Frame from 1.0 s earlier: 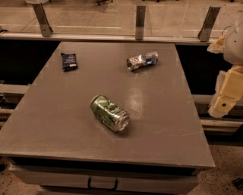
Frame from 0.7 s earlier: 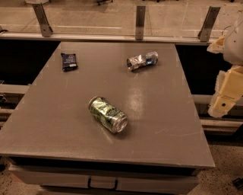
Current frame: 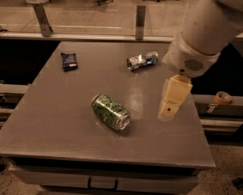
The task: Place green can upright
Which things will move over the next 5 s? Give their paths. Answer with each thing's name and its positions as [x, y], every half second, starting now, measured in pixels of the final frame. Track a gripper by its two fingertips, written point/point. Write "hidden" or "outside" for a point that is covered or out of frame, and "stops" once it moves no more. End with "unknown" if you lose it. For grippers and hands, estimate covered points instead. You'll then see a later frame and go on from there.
green can: [111, 112] [109, 114] [110, 113] [110, 113] [109, 114] [106, 113] [99, 99] [89, 77] [89, 61] [97, 60] [104, 67]
robot gripper: [164, 118]/[164, 61] [122, 118]/[132, 65] [88, 125]/[108, 76] [80, 130]/[109, 87] [79, 129]/[112, 96] [85, 120]/[105, 99] [79, 99]/[93, 83] [67, 74]/[80, 58] [65, 54]/[77, 39] [78, 56]/[91, 38] [87, 64]/[97, 44]

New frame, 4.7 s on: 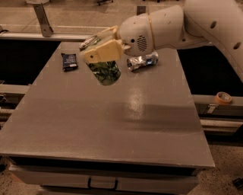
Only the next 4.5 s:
green can: [100, 60] [106, 70] [111, 80] [118, 86] [121, 92] [123, 98] [129, 100] stops
robot gripper: [83, 57]/[95, 37] [90, 67]/[99, 48] [97, 78]/[102, 58] [106, 85]/[110, 64] [110, 91]/[114, 70] [114, 97]/[118, 76] [121, 112]/[126, 74] [136, 115]/[145, 67] [158, 99]/[169, 42] [174, 81]/[188, 20]

